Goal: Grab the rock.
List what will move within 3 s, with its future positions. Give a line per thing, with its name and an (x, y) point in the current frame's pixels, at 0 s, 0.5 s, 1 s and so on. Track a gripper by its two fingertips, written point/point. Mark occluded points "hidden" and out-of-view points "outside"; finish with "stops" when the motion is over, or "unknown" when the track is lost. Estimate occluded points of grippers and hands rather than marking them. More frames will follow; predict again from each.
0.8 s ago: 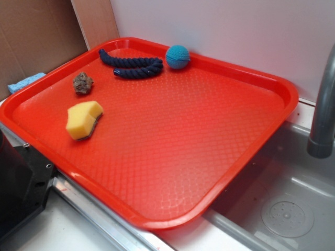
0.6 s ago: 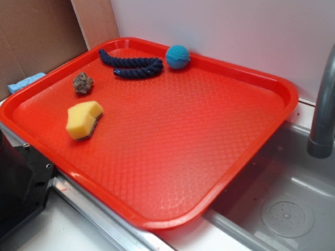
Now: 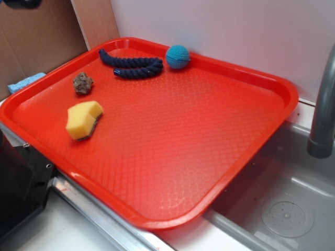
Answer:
brown rock: (83, 84) (83, 84) (83, 84) (84, 82) (87, 79) (89, 69) (90, 63)
robot's right gripper: (4, 12)/(37, 14) (21, 42)/(59, 40) (37, 75)/(77, 69) (73, 91)/(108, 84) (82, 89)/(106, 84) (79, 88)/(103, 85) (87, 62)/(110, 64)

